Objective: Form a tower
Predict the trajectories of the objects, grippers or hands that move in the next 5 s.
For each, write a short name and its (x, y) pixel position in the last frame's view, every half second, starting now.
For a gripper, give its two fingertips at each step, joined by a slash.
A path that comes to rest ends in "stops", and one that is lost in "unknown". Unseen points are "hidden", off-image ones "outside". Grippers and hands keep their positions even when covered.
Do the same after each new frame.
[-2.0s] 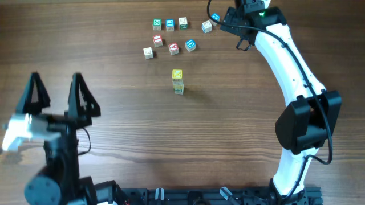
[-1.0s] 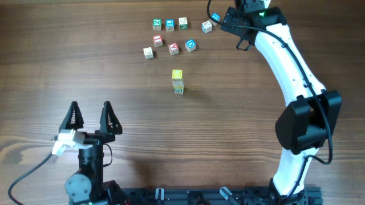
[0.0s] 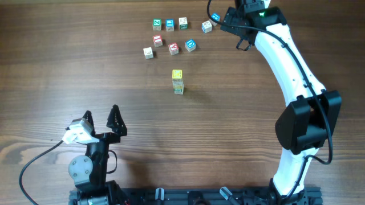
robot's left gripper: (90, 111)/(115, 106) (97, 110)/(122, 107) (96, 112)/(123, 108) (87, 113)/(114, 106) stops
robot's right gripper: (231, 22)/(258, 32) (231, 22)/(258, 32) (231, 22)/(258, 32) (231, 22)/(258, 32) (231, 22)/(258, 32) (231, 22)/(258, 32) (231, 22)/(258, 32) (231, 22)/(258, 32) (219, 19)/(248, 28) outside/(305, 4) (298, 45)/(332, 60)

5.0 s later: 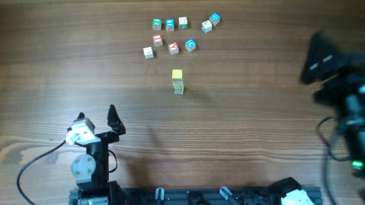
robot's right gripper: (308, 36)/(343, 51) (260, 112)/(291, 122) (249, 110)/(278, 118) (254, 101)/(280, 109) (266, 100)/(289, 106) (269, 101)/(291, 107) (279, 99)/(300, 107) (278, 99)/(299, 107) (278, 99)/(299, 107) (266, 103)/(299, 103) (263, 105)/(297, 102)

